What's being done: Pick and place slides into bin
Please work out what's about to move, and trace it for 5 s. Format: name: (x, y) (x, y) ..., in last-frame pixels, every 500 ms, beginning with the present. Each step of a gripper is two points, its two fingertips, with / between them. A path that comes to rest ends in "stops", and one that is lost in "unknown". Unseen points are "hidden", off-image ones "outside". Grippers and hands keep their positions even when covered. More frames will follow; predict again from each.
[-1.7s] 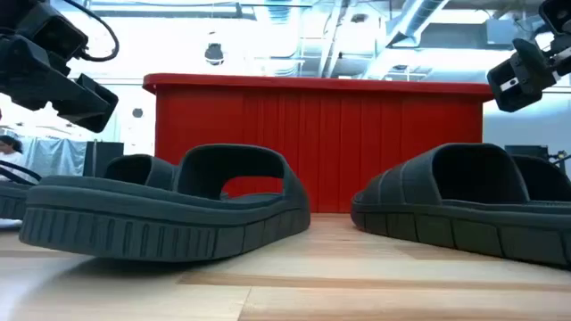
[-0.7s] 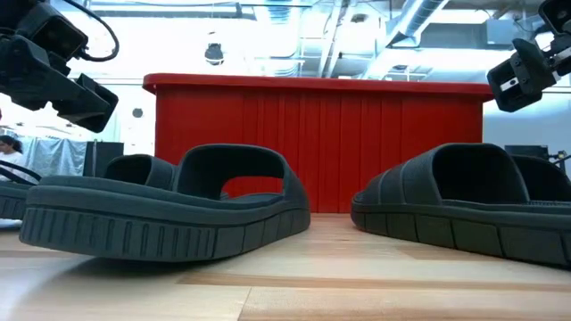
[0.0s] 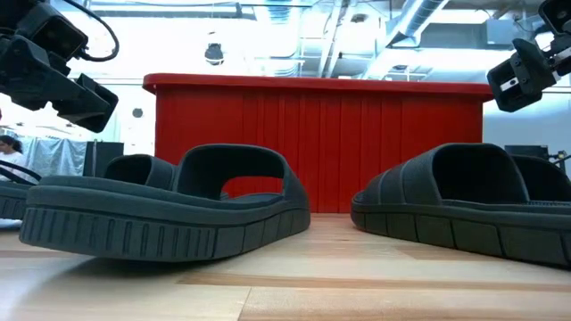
robot's left gripper: (104, 108)/(81, 96) (112, 111)/(93, 98) (153, 64)/(147, 47) outside outside outside (183, 47)/(178, 40) (171, 93)/(159, 90) (138, 151)/(116, 150) (135, 167)/(114, 168) (150, 169)/(132, 172)

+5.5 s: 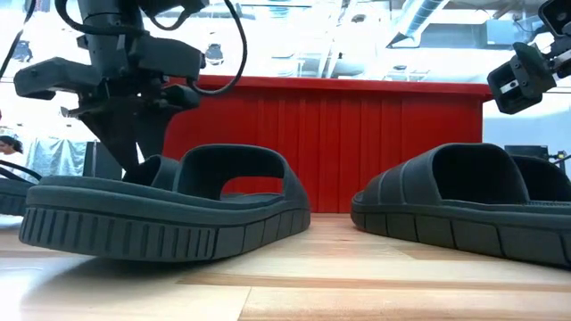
black slide sandal: (107, 193) (111, 192) (113, 192) (110, 190) (106, 154) (103, 96) (156, 57) (209, 18) (232, 8) (236, 18) (240, 27)
robot's left gripper: (158, 175)/(139, 179) (168, 177)/(153, 183) (159, 180)/(159, 180) (152, 171)/(152, 171) (133, 139)/(133, 139) (141, 85)/(141, 85) (190, 19)/(190, 19) outside outside (234, 7)/(234, 7) (232, 22)/(232, 22)

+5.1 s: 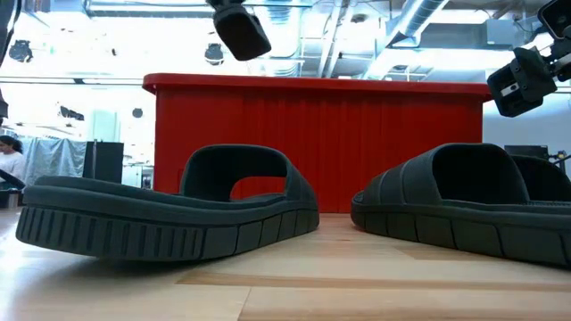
black slide sandal: (241, 29) (249, 72) hidden hidden hidden hidden hidden hidden hidden hidden hidden
robot's left gripper: (235, 25)/(235, 25) (251, 62)/(251, 62) (239, 94)/(239, 94) (233, 123)/(233, 123) (224, 147)/(224, 147) (223, 151)/(223, 151) (219, 151)/(219, 151) (221, 152)/(221, 152) (220, 152)/(221, 153) (220, 151)/(221, 155) (214, 151)/(215, 155)

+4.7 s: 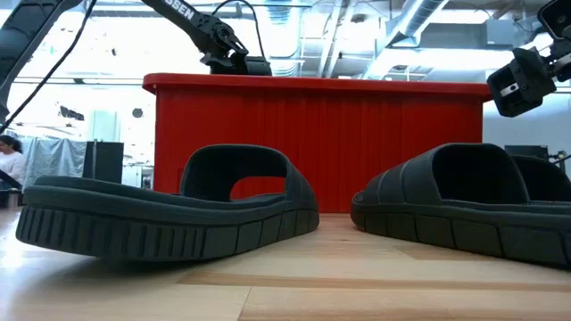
robot's left gripper: (220, 151)/(221, 155) (216, 147)/(217, 150) (234, 115)/(235, 114) (240, 91)/(241, 89) (244, 69)/(242, 64) (215, 12)/outside (195, 1)/outside (188, 6)/outside (181, 35)/(166, 22) (211, 32)/(194, 18) outside
robot's right gripper: outside/(519, 52) outside/(519, 51) outside/(519, 51) outside/(519, 52) outside/(519, 52) outside/(519, 52) outside/(519, 51) outside/(519, 52) outside/(520, 57) outside/(521, 68) outside/(521, 68)

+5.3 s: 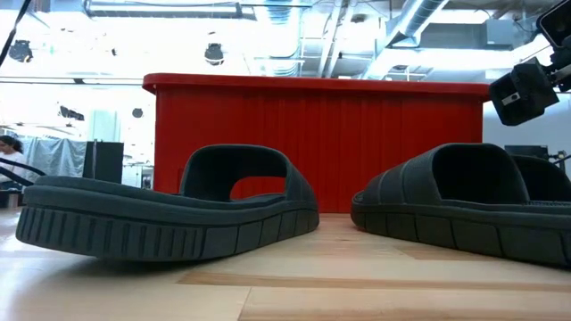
black slide sandal: (171, 210) (171, 210) (171, 210) (171, 212) (171, 213) (172, 215) (172, 215) (168, 213) (205, 138) (259, 52) (328, 4)
robot's left gripper: outside outside (133, 101)/(80, 84) (118, 204)/(60, 203) (97, 209)/(35, 211) (96, 272)/(35, 290) (68, 287)/(64, 288) (74, 248)/(74, 248) (148, 81)/(147, 81) outside outside
robot's right gripper: outside/(521, 68) outside/(521, 71) outside/(521, 80) stops

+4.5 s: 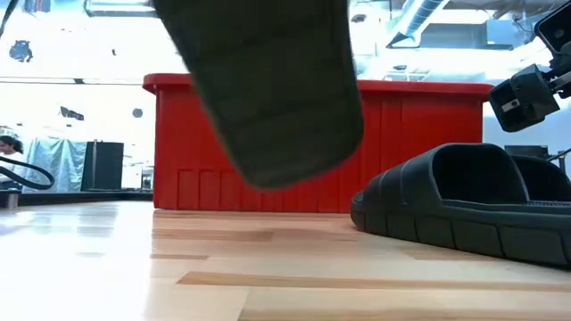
black slide sandal: (259, 52) (328, 4) hidden hidden hidden (275, 14) hidden hidden hidden hidden hidden
robot's left gripper: outside outside outside outside outside outside (263, 24)/(263, 24) (265, 75)/(265, 75) (262, 117)/(262, 117) (256, 137)/(256, 137) (255, 140)/(255, 140)

